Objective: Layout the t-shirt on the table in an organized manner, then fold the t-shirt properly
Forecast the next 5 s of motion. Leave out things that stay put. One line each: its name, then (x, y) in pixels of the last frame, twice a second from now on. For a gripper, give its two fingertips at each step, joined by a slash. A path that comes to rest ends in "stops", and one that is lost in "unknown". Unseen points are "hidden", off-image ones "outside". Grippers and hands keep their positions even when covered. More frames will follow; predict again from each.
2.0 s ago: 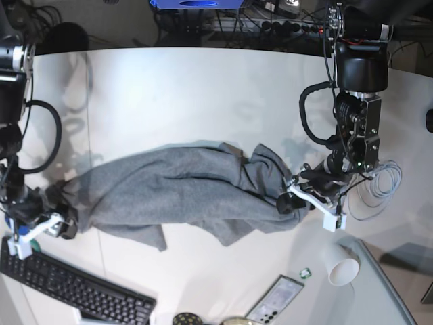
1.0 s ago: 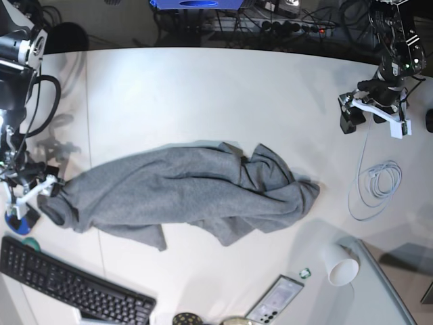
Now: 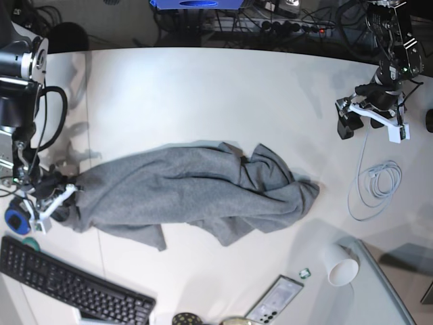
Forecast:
grey t-shirt: (191, 192) (188, 191) (185, 191) (186, 190) (187, 190) (187, 190) (187, 190) (187, 190) (201, 200) (207, 203) (202, 200)
robot's left gripper: (371, 127)/(343, 136) (370, 128)/(341, 137) (346, 145)/(316, 150) (350, 142)/(320, 147) (306, 162)/(274, 162) (303, 188)/(272, 193) (324, 187)/(296, 199) (298, 201)/(297, 202) (327, 228)/(326, 228) (320, 251)/(320, 251) (327, 237)/(306, 242)
robot's right gripper: (68, 207)/(68, 207) (58, 199)/(57, 199) (29, 232)/(28, 233) (52, 201)/(52, 201) (40, 194)/(40, 194) (42, 194)/(41, 194) (42, 194)/(41, 194) (42, 194)/(42, 194) (27, 225)/(26, 225) (32, 243)/(32, 243) (45, 200)/(45, 200)

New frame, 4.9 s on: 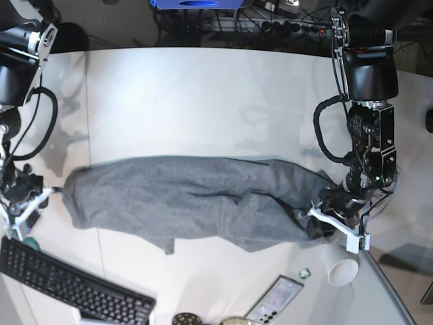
grey t-shirt: (202, 200) (205, 200) (205, 200) (205, 200) (205, 200) (203, 202) (201, 206) (217, 192) (221, 188) stops
robot's left gripper: (320, 234)/(311, 236) (362, 231)/(324, 239) (353, 164)/(320, 173) (332, 174)/(302, 189) (312, 188)/(311, 188) (324, 204)/(323, 204) (351, 209)/(351, 210) (351, 204)/(350, 204) (345, 190)/(344, 190) (345, 185)/(344, 185) (345, 177)/(344, 177)
robot's right gripper: (44, 208)/(43, 208) (68, 178)/(68, 178) (73, 172)/(73, 172) (74, 172)/(73, 172) (79, 175)/(60, 168) (91, 188)/(79, 183) (61, 181)/(60, 181) (76, 215)/(75, 215) (92, 173)/(64, 173) (116, 162)/(91, 163) (120, 162)/(118, 162)

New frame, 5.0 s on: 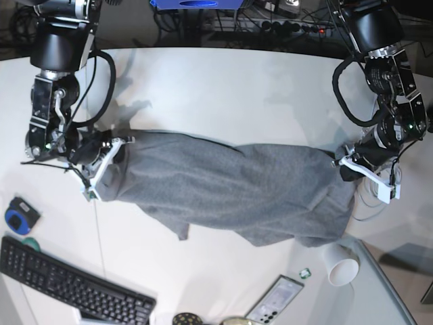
grey t-shirt: (223, 188) (222, 177) (206, 192) (195, 219) (185, 260) (192, 218) (200, 193) (204, 193) (204, 192) (203, 188) (200, 180)
robot's left gripper: (345, 177)/(344, 177) (352, 180)/(352, 181) (325, 225)/(325, 225) (334, 250)/(333, 250) (323, 277)/(322, 277) (312, 167)/(312, 167) (318, 182)/(318, 183) (321, 162)/(321, 162) (322, 163)/(321, 163) (321, 157)/(321, 157) (324, 153)/(323, 153)
robot's right gripper: (120, 162)/(118, 162) (85, 164)/(83, 165) (86, 248)/(85, 248) (67, 268)/(66, 268) (24, 305)/(22, 305) (68, 183)/(66, 183) (110, 246)/(108, 246) (83, 199)/(60, 202) (131, 165)/(107, 169) (141, 159)/(139, 159) (124, 149)/(123, 150)

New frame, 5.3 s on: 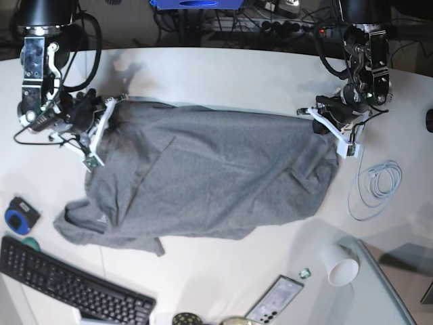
grey t-shirt: (197, 174) (193, 173) (189, 172) (184, 169) (177, 166) (172, 163) (172, 164) (173, 166) stops
robot's left gripper: (318, 130)/(317, 130) (299, 127)/(299, 127) (325, 134)/(291, 127) (316, 175)/(292, 171) (313, 165)/(313, 165) (298, 198)/(298, 198) (290, 150)/(290, 150) (301, 179)/(300, 179) (319, 175)/(319, 175) (309, 155)/(309, 155) (316, 161)/(316, 161)
robot's right gripper: (112, 132)/(111, 133) (92, 130)/(91, 130) (92, 126)/(90, 126) (92, 113)/(91, 114) (68, 115)/(66, 115) (68, 114)/(66, 115) (67, 114)/(66, 114) (68, 119)/(66, 119) stops

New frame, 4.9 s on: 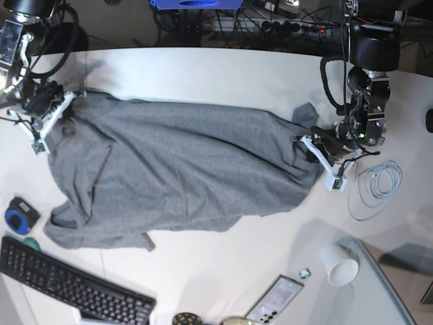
grey t-shirt: (172, 169) (172, 168) (172, 168) (171, 167) (176, 164) (180, 162) (180, 161) (180, 161) (180, 161) (180, 160) (182, 156)
robot's left gripper: (311, 158)/(311, 158) (326, 195)/(326, 195) (299, 167)/(299, 167) (302, 139)/(302, 139) (331, 145)/(331, 145) (352, 167)/(352, 167) (363, 118)/(363, 118) (346, 98)/(317, 95) (335, 110)/(313, 111) (323, 106)/(322, 106) (327, 105)/(327, 105)
robot's right gripper: (66, 119)/(65, 120) (67, 117)/(65, 118) (67, 117)/(66, 117) (67, 118)/(65, 118) (67, 118)/(65, 118) (68, 117)/(66, 117) (73, 115)/(69, 116) (85, 114)/(63, 116) (75, 119)/(52, 120) (70, 96)/(47, 96) (64, 95)/(54, 95)

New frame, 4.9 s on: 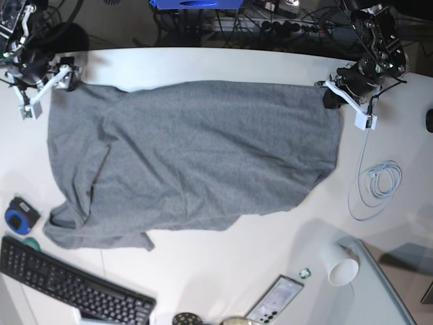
grey t-shirt: (182, 156) (182, 156) (182, 156) (184, 157) (189, 160) (191, 161) (190, 161) (187, 159) (178, 157) stops
robot's left gripper: (327, 105)/(326, 105) (327, 105)/(327, 105) (328, 105)/(327, 105) (328, 105)/(327, 105) (328, 116)/(327, 116) (323, 116)/(322, 116) (322, 116)/(321, 116) (323, 114)/(322, 114) (323, 113)/(322, 113) (322, 109)/(321, 109) (322, 109)/(321, 108)
robot's right gripper: (70, 93)/(48, 92) (50, 96)/(45, 96) (65, 100)/(45, 92) (49, 95)/(48, 95) (68, 147)/(67, 147) (100, 186)/(81, 183) (81, 157)/(62, 152) (77, 149)/(76, 148) (57, 121)/(56, 120) (63, 107)/(47, 102) (63, 100)/(61, 99)

